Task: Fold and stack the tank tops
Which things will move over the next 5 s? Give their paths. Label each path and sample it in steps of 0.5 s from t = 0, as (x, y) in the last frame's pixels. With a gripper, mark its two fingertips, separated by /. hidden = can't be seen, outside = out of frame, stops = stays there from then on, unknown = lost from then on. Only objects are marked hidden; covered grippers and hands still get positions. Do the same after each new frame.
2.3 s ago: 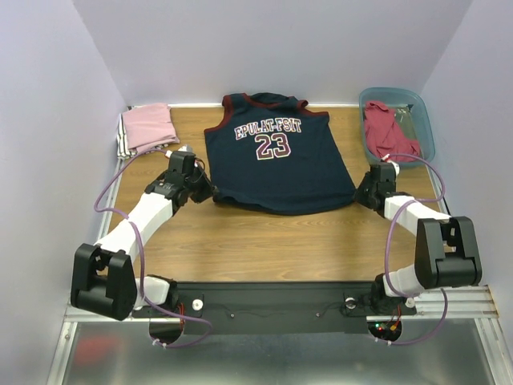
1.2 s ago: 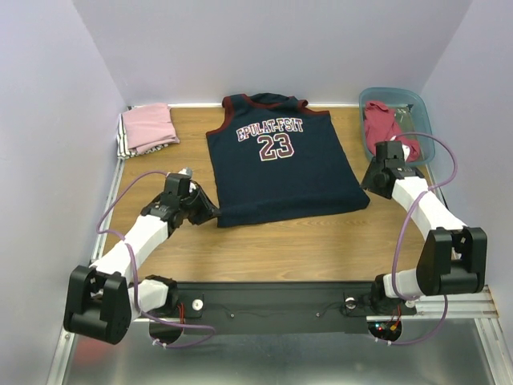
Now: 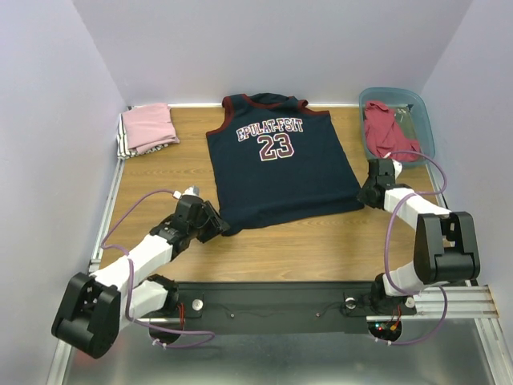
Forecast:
navy number 23 tank top: (281, 164) (284, 165) (287, 166) (289, 167) (289, 167) (289, 167) (290, 168) (292, 173) (290, 179) (276, 185) (262, 186)
robot's left gripper: (219, 231)/(229, 225) (230, 218)/(230, 218) (231, 217)/(234, 215) (208, 148)/(215, 142) (211, 149)/(219, 145) (211, 152)/(219, 147) (212, 152)/(219, 148) (211, 161)/(219, 156) (213, 160)/(217, 157) (196, 159)/(196, 159) (184, 146)/(184, 146)
robot's right gripper: (363, 198)/(365, 200) (370, 186)/(371, 187) (374, 184)/(391, 189) (276, 206)/(287, 204) (233, 242)/(246, 237) (233, 240)/(246, 235) (254, 242)/(254, 242) (254, 251)/(254, 251) (253, 263)/(253, 263) (229, 280)/(229, 280) (210, 275)/(210, 275)

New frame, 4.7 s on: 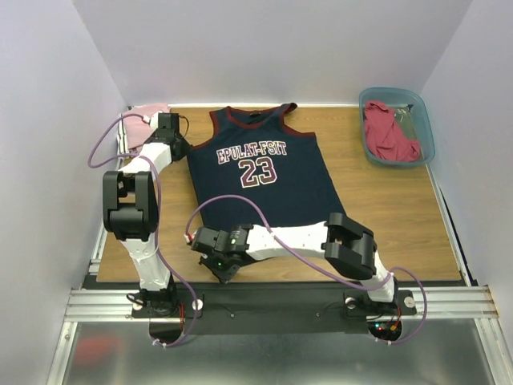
navy number 23 tank top: (263, 188) (261, 184) (270, 184) (275, 184) (277, 184) (277, 184) (277, 184) (275, 178) (262, 184) (258, 188) (254, 192)
robot's left gripper: (185, 152)/(185, 152) (187, 139)/(187, 139) (222, 136)/(222, 136) (241, 140)/(241, 140) (244, 144)/(252, 141) (222, 121)/(226, 118) (231, 164)/(233, 163) (232, 151)/(235, 150) (233, 144)/(239, 142) (231, 150)/(238, 147) (262, 233)/(268, 234)
robot's right gripper: (222, 284)/(222, 284) (218, 263)/(218, 263) (250, 259)/(250, 259) (267, 263)/(267, 263) (267, 255)/(276, 253) (255, 237)/(267, 233) (276, 189)/(288, 188) (288, 196)/(300, 195) (263, 225)/(276, 223) (291, 190)/(305, 192) (311, 177)/(323, 181)

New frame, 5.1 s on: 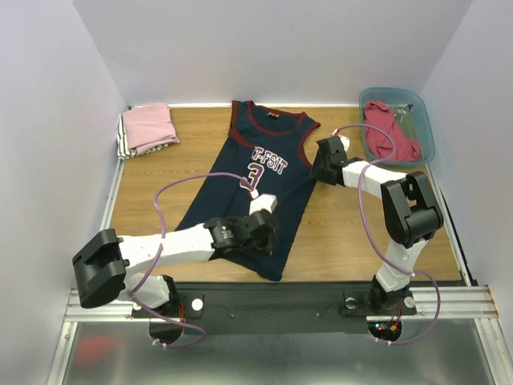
navy number 23 tank top: (253, 192) (253, 192) (254, 192) (256, 191) (257, 191) (260, 189) (264, 190) (270, 195) (276, 200) stops
robot's left gripper: (266, 244)/(272, 245) (272, 286)/(282, 292) (274, 275)/(287, 281) (276, 270)/(288, 275) (282, 268)/(294, 273) (289, 268)/(292, 270) (293, 271)/(295, 272) (307, 277)/(309, 278) (314, 285)/(316, 287) stops
robot's right gripper: (313, 175)/(324, 178) (316, 175)/(317, 175) (317, 173)/(317, 173) (318, 173)/(318, 173) (319, 172)/(320, 172) (320, 171)/(320, 172) (325, 160)/(326, 160) (330, 161)/(330, 162) (335, 157)/(343, 161) (339, 173)/(346, 176) (337, 175)/(344, 178)

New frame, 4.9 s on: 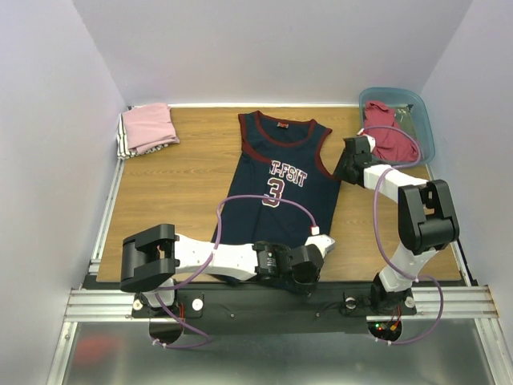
navy number 23 tank top: (277, 201) (277, 201) (278, 195) (278, 189) (274, 188) (270, 188) (267, 187) stops
robot's left gripper: (314, 288)/(315, 290) (312, 288)/(314, 290) (306, 275)/(308, 276) (308, 263)/(310, 264) (292, 263)/(294, 263) (277, 264)/(278, 264) (265, 264)/(267, 264) (259, 263)/(264, 263) (258, 238)/(267, 238) (268, 181)/(277, 181) (268, 167)/(274, 168)
robot's right gripper: (337, 173)/(345, 176) (338, 180)/(344, 182) (339, 166)/(339, 167) (339, 153)/(339, 154) (323, 145)/(323, 145) (294, 145)/(294, 145) (283, 142)/(284, 142) (275, 142)/(281, 144) (272, 139)/(284, 142) (292, 169)/(303, 172) (293, 176)/(302, 179)

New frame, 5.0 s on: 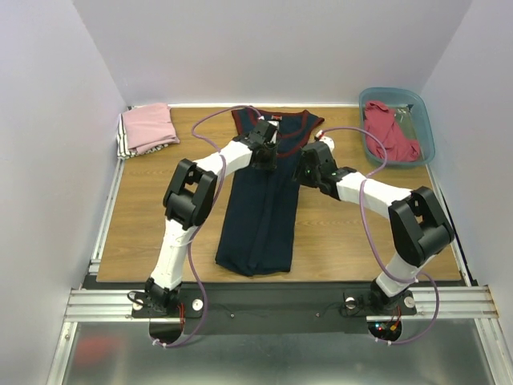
navy number 23 tank top: (264, 189) (264, 183) (266, 175) stops
robot's left gripper: (268, 168)/(275, 169) (268, 158)/(268, 158) (260, 147)/(260, 147) (261, 144)/(261, 144) (260, 144)/(261, 144) (260, 144)/(260, 144) (260, 142)/(265, 141) (260, 122)/(266, 121) (301, 175)/(303, 175) (298, 173)/(299, 173) (298, 172)/(298, 172)
robot's right gripper: (292, 175)/(302, 178) (286, 180)/(295, 182) (290, 165)/(306, 169) (295, 222)/(311, 224) (294, 231)/(303, 233) (304, 230)/(305, 230) (306, 232)/(317, 236) (302, 214)/(315, 217) (302, 221)/(314, 223) (307, 232)/(310, 233) (308, 235)/(309, 236)

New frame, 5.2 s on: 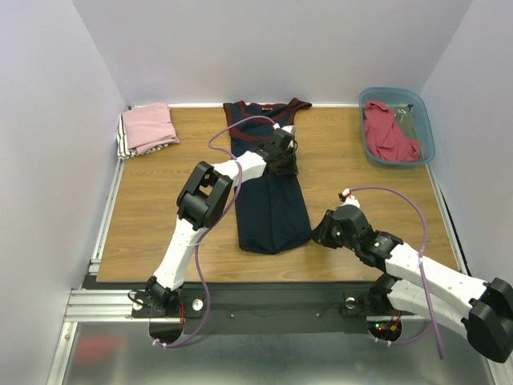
robot's left gripper: (297, 171)/(297, 171) (296, 171)/(297, 171) (291, 170)/(299, 170) (249, 177)/(254, 175) (236, 200)/(238, 200) (235, 199)/(243, 196) (242, 196)/(245, 195) stops
robot's right gripper: (309, 234)/(313, 235) (307, 222)/(315, 224) (306, 227)/(318, 228) (280, 212)/(292, 211) (231, 238)/(241, 231) (235, 236)/(242, 231) (237, 239)/(241, 236) (245, 241)/(245, 241) (250, 238)/(250, 238) (256, 243)/(260, 240) (260, 241)/(270, 236)

